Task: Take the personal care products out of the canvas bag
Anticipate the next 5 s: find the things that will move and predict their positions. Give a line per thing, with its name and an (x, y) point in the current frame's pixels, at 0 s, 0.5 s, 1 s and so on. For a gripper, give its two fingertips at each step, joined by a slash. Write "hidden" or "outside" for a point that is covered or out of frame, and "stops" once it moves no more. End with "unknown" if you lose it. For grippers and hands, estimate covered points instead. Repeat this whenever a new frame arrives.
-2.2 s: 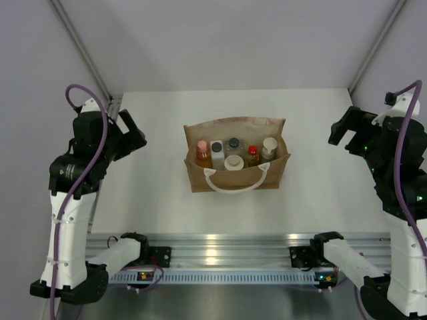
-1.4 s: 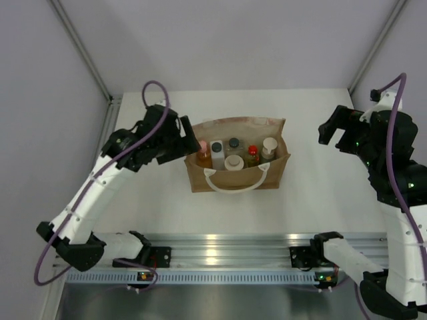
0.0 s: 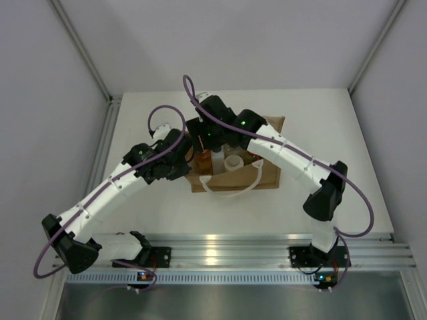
orange bottle with pink cap: (204, 159) (204, 159) (204, 159) (204, 159) (205, 158) (206, 156) (209, 144) (224, 128) (260, 118) (303, 118) (315, 141)
robot's right gripper: (194, 148)/(210, 141) (195, 148)/(206, 143) (195, 147)/(202, 144) (197, 147)/(202, 145) (198, 148)/(204, 146) (199, 142)/(205, 139) (200, 126)/(207, 123) (214, 100)/(221, 97) (250, 88)/(258, 85) (313, 74)/(322, 74) (320, 119)/(327, 119)

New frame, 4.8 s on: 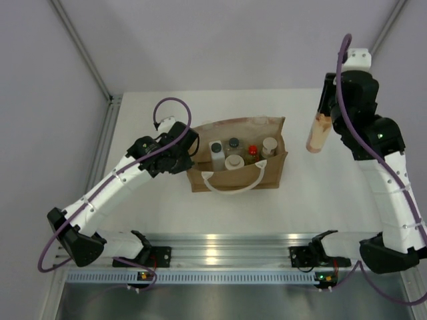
orange bottle with pink cap: (320, 129) (308, 159) stops
white bottle with dark cap: (218, 158) (218, 158) (218, 158) (218, 158) (218, 158) (218, 158) (218, 158) (218, 158) (215, 153) (214, 137) (287, 97)
robot's left gripper: (185, 165)/(187, 164) (185, 165)/(187, 165) (185, 165)/(186, 164) (185, 164)/(186, 164) (184, 166)/(186, 165) (182, 173)/(184, 172) (183, 174)/(185, 173) (183, 170)/(184, 169) stops
robot's right gripper: (326, 95)/(334, 96) (314, 140)/(320, 141) (307, 135)/(324, 139) (291, 105)/(313, 108) (218, 146)/(237, 141) (204, 149)/(222, 142) (206, 150)/(221, 143) (207, 161)/(221, 155) (209, 155)/(218, 152) (210, 132)/(221, 128) (276, 92)/(289, 91)

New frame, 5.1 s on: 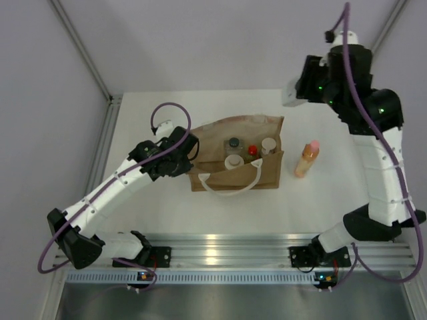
white bottle with dark cap: (298, 91) (344, 147) (334, 162) stops
clear square bottle with dark cap and label: (234, 151) (234, 151) (234, 151) (234, 151) (234, 151) (234, 151) (234, 151) (234, 151) (233, 151) (233, 149) (230, 141)
robot's right gripper: (299, 85)/(312, 86) (341, 140)/(351, 144) (329, 153)/(345, 161) (320, 96)/(342, 102) (211, 142)/(234, 133) (220, 146)/(243, 139) (223, 148)/(245, 143) (225, 147)/(242, 144) (225, 147)/(242, 144) (223, 147)/(240, 141) (220, 134)/(238, 128)

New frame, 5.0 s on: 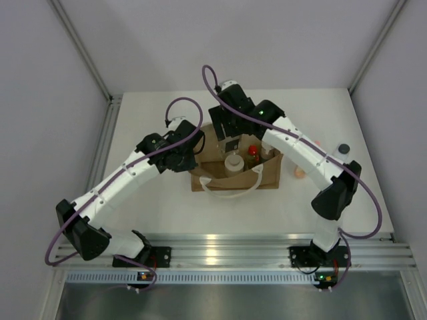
clear square bottle with dark cap and label: (230, 140) (255, 126) (287, 114) (313, 107) (311, 113) (310, 118) (310, 121) hidden (310, 121) stops
robot's left gripper: (188, 166)/(190, 166) (189, 166)/(191, 166) (190, 167)/(191, 166) (190, 167)/(192, 166) (190, 167)/(191, 166) (189, 166)/(191, 166) (189, 165)/(191, 165) (188, 170)/(190, 170) (189, 171)/(190, 171) (195, 167)/(196, 167) (195, 171)/(197, 170)
robot's right gripper: (220, 133)/(238, 126) (225, 124)/(243, 116) (250, 105)/(272, 99) (319, 81)/(344, 83) (326, 81)/(348, 82) (305, 110)/(322, 111) (307, 98)/(330, 99) (226, 120)/(250, 109) (238, 166)/(257, 154) (242, 167)/(260, 155) (236, 164)/(251, 150)

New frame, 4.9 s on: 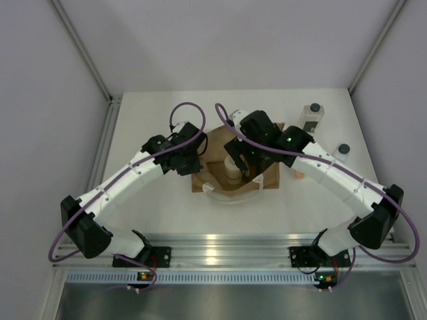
wide cream bottle: (234, 169) (234, 169) (234, 169) (234, 168) (233, 161) (234, 151) (243, 148) (262, 148) (290, 161) (306, 179) (294, 201)
robot's right gripper: (237, 164)/(252, 151) (221, 163)/(232, 151) (225, 163)/(234, 153) (228, 162)/(233, 156) (227, 150)/(233, 145) (230, 139)/(237, 134) (236, 138)/(244, 133) (259, 128)/(268, 123) (299, 136)/(311, 134) (303, 167)/(313, 166) (293, 188)/(302, 189)

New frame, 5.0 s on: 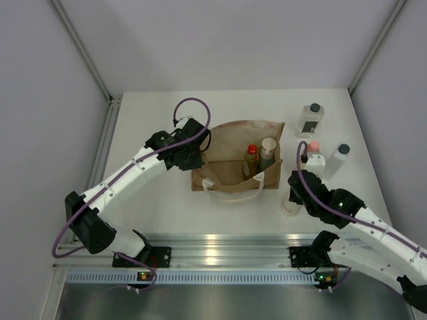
yellow bottle with red cap: (251, 162) (251, 162) (251, 162) (251, 162) (251, 162) (249, 161) (248, 151) (264, 140) (298, 134) (315, 148) (320, 178)
robot's right gripper: (292, 188)/(302, 189) (269, 156)/(296, 156) (239, 152)/(255, 146) (245, 152)/(256, 147) (248, 152)/(253, 149) (247, 150)/(252, 148) (246, 137)/(252, 135) (264, 121)/(270, 119) (309, 109)/(316, 109) (323, 121)/(330, 121) (332, 157)/(339, 159)

